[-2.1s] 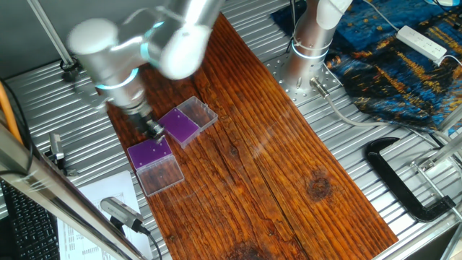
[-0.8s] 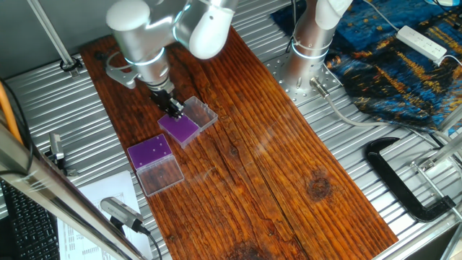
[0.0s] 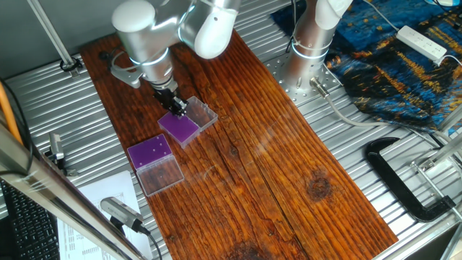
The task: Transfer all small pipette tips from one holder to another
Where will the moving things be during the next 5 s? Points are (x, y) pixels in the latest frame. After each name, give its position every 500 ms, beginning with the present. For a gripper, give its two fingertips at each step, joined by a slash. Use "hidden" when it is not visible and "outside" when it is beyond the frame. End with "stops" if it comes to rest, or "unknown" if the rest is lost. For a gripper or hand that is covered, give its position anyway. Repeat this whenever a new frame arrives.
small clear pipette tip: (177, 120) (177, 120) (177, 120) (177, 120) (177, 119) (178, 117) (176, 112) (168, 116) (154, 135) (148, 143) (144, 148)
gripper: (178, 117)/(174, 114) (178, 117)/(176, 116) (178, 116)/(176, 115) (179, 117)/(175, 115) (177, 116)/(177, 116) (177, 115)/(176, 115) (175, 109)/(175, 108) (165, 114)/(164, 114) (149, 131)/(149, 131) (141, 143)/(141, 143) (140, 148)/(139, 148)

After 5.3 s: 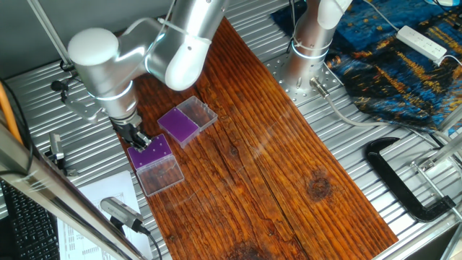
gripper: (140, 149)/(139, 149) (140, 150)/(140, 150) (140, 149)/(139, 149) (140, 150)/(139, 149) (140, 150)/(140, 150) (141, 150)/(140, 150) (141, 150)/(140, 150) (143, 144)/(134, 139) (155, 126)/(150, 123) (164, 115)/(160, 113) (171, 111)/(171, 111)

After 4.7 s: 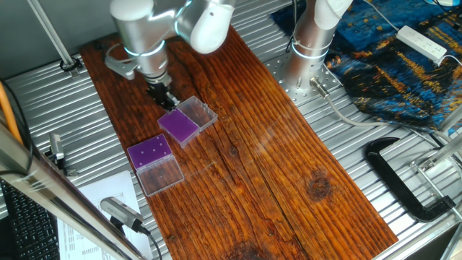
small clear pipette tip: (175, 110) (175, 110) (175, 110) (175, 110) (175, 110) (175, 110) (175, 110) (173, 107) (165, 104) (144, 126) (141, 132)
gripper: (167, 113)/(165, 112) (172, 111)/(170, 110) (174, 113)/(170, 110) (174, 111)/(171, 109) (172, 110)/(172, 110) (176, 111)/(171, 109) (174, 110)/(174, 110) (172, 106)/(172, 105) (163, 105)/(162, 105) (142, 123)/(142, 123) (130, 142)/(130, 141)

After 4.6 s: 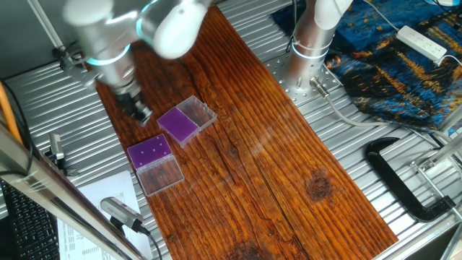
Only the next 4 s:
small clear pipette tip: (144, 126) (140, 133) (136, 140) (133, 146) stops
gripper: (142, 123)/(142, 123) (130, 142)/(130, 141) (129, 146)/(129, 145) (131, 145)/(130, 144) (132, 145)/(131, 145) (132, 145)/(131, 144) (133, 140)/(129, 137) (138, 122)/(138, 122) (152, 108)/(152, 108)

